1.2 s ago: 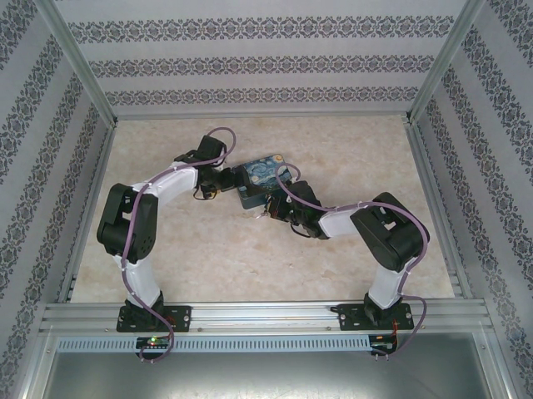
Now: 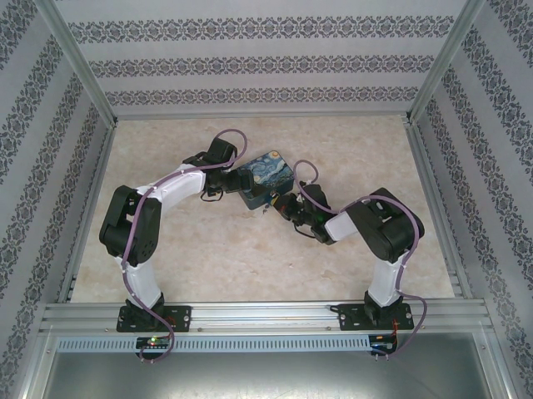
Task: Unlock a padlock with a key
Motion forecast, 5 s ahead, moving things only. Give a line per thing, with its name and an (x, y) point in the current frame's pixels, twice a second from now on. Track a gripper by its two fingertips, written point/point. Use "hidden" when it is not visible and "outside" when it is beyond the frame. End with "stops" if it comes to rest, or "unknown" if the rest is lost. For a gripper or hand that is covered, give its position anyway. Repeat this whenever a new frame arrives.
small blue padlock: (272, 200) (276, 197) (281, 194) (282, 191) (291, 182) (283, 202) (243, 236) (249, 238) stops
small metal key: (266, 209) (270, 205) (275, 202) (276, 200) (286, 189) (279, 210) (239, 248) (243, 250) stops
robot's left gripper: (225, 188)/(250, 184) (227, 188)/(252, 184) (229, 187)/(254, 183) (230, 186)/(254, 183) (230, 185)/(254, 182) (226, 188)/(252, 185) (220, 180)/(248, 176) (219, 178)/(248, 175) (191, 154)/(223, 151) (138, 168)/(172, 164) (146, 189)/(176, 186)
robot's right gripper: (274, 201)/(274, 201) (282, 194)/(282, 194) (284, 193)/(285, 193) (284, 190)/(284, 190) (293, 182)/(294, 182) (282, 205)/(282, 205) (244, 237)/(244, 237) (259, 232)/(269, 238) (301, 184)/(320, 195) (354, 178)/(384, 189) (361, 175)/(392, 182)

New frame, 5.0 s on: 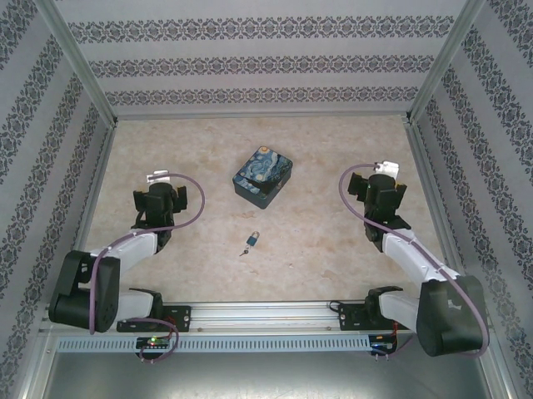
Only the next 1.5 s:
robot's left gripper: (146, 189)/(176, 186) (152, 186)/(181, 184) (158, 187)/(186, 186) (159, 187)/(187, 186)
robot's right gripper: (361, 174)/(392, 181) (351, 181)/(380, 184) (345, 179)/(373, 179) (344, 179)/(372, 179)

